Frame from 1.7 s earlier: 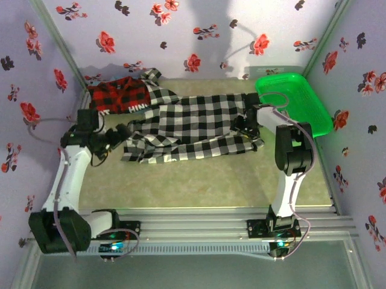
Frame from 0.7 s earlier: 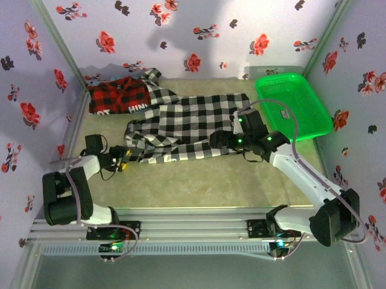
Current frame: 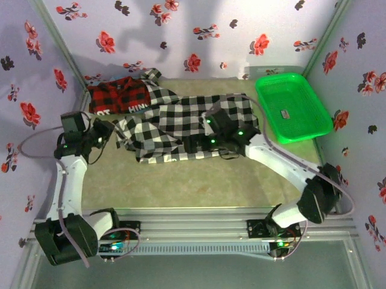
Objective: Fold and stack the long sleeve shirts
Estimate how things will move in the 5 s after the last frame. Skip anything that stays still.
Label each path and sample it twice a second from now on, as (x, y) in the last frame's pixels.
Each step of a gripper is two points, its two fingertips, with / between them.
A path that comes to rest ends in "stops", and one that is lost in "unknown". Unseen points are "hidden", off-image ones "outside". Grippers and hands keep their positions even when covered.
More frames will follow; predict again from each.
robot's left gripper: (113, 127)/(113, 126) (132, 109)/(133, 108) (138, 114)/(138, 113) (138, 112)/(139, 111) (139, 117)/(141, 112) (122, 122)/(127, 108) (139, 165)/(144, 155) (139, 169)/(144, 158) (136, 167)/(141, 156) (137, 160)/(142, 149) (139, 152)/(146, 142)
robot's right gripper: (187, 146)/(207, 144) (153, 143)/(172, 135) (142, 140)/(160, 130) (141, 134)/(154, 127) (146, 121)/(147, 120) (148, 100)/(149, 99) (152, 88)/(153, 88) (151, 99)/(152, 98) (174, 134)/(175, 133) (192, 162)/(193, 161) (209, 168)/(220, 159)

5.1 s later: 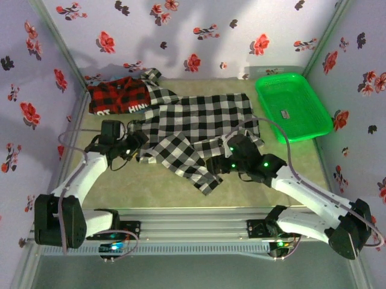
black and white checked shirt: (188, 131) (188, 131) (188, 130) (188, 127) (188, 126) (188, 126) (188, 126) (188, 126) (189, 128) (191, 139) (193, 150)
robot's left gripper: (139, 150)/(147, 140) (134, 145)/(149, 138) (122, 128)/(142, 126) (136, 142)/(154, 137) (145, 145)/(161, 135) (155, 144)/(166, 134) (163, 146)/(173, 138) (160, 150)/(170, 143) (152, 140)/(167, 129) (154, 152)/(167, 145) (142, 173)/(157, 166)
robot's right gripper: (209, 163)/(222, 159) (209, 180)/(223, 188) (215, 185)/(218, 186) (218, 149)/(219, 149) (230, 134)/(230, 134) (232, 128)/(233, 128) (234, 127)/(236, 127) (238, 133)/(241, 132) (241, 139)/(254, 139) (231, 143)/(241, 145) (231, 165)/(242, 168)

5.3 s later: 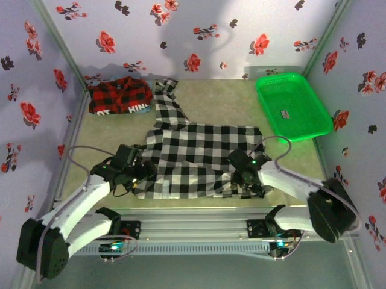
robot's left gripper: (138, 181)/(154, 171) (147, 116)/(165, 107) (151, 111)/(165, 107) (156, 112)/(166, 108) (161, 104)/(163, 103) (158, 103)/(160, 102) (150, 100)/(152, 99) (151, 101)/(156, 98) (151, 105)/(161, 99) (158, 102)/(168, 97) (153, 112)/(165, 106)
robot's right gripper: (238, 182)/(251, 187) (242, 136)/(260, 141) (246, 135)/(263, 140) (249, 128)/(263, 133) (252, 125)/(262, 128) (255, 124)/(261, 125) (250, 124)/(259, 125) (253, 125)/(260, 125) (254, 130)/(258, 130) stops

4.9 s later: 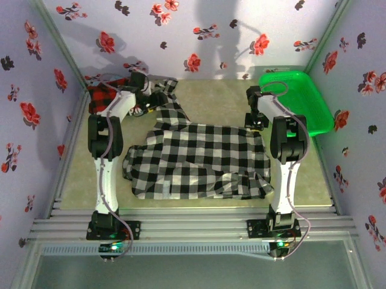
robot's left gripper: (154, 109)/(166, 103) (154, 107)/(165, 101) (157, 110)/(166, 103) (156, 113)/(165, 106) (164, 104)/(165, 103) (161, 103)/(161, 103) (158, 106)/(158, 106) (154, 115)/(155, 115) (154, 137)/(155, 137) (150, 152)/(157, 149) (144, 120)/(162, 112)
robot's right gripper: (256, 130)/(256, 130) (256, 127)/(256, 127) (256, 127)/(256, 127) (256, 125)/(257, 125) (256, 125)/(257, 125) (258, 128)/(259, 128) (260, 129)/(260, 129) (261, 138)/(262, 138) (262, 147)/(262, 147) (259, 148)/(261, 149) (249, 140)/(265, 143)

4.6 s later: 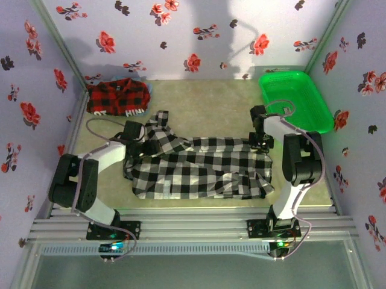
robot's left gripper: (148, 153)/(158, 149) (146, 112)/(163, 105) (155, 118)/(166, 115) (158, 121)/(168, 121) (161, 118)/(164, 118) (161, 108)/(164, 108) (174, 137)/(177, 137) (204, 153)/(207, 153) (216, 170)/(218, 170) (192, 137)/(195, 136) (171, 111)/(174, 110)
robot's right gripper: (257, 148)/(262, 149) (245, 139)/(262, 141) (229, 138)/(247, 139) (222, 138)/(241, 139) (215, 134)/(235, 135) (204, 119)/(222, 124) (191, 120)/(204, 132) (224, 135)/(238, 149) (239, 152)/(253, 167) (239, 157)/(253, 172) (238, 159)/(252, 173)

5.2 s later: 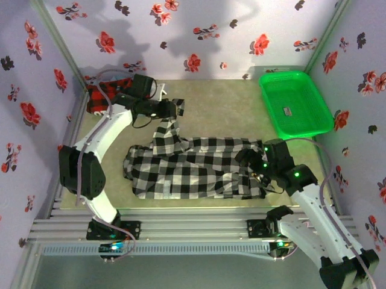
robot's left gripper: (173, 112)/(176, 112) (190, 134)/(193, 134) (197, 150)/(200, 150) (197, 166)/(211, 168) (154, 155)/(168, 148) (145, 164)/(159, 155) (141, 167)/(155, 157) (140, 167)/(154, 157) (141, 166)/(156, 157) stops
robot's right gripper: (238, 159)/(252, 173) (237, 159)/(252, 173) (236, 159)/(251, 173) (233, 163)/(248, 177) (210, 183)/(229, 184) (198, 207)/(209, 196) (202, 205)/(207, 199) (199, 195)/(199, 194) (198, 188)/(206, 182) (204, 199)/(216, 198) (203, 201)/(214, 201)

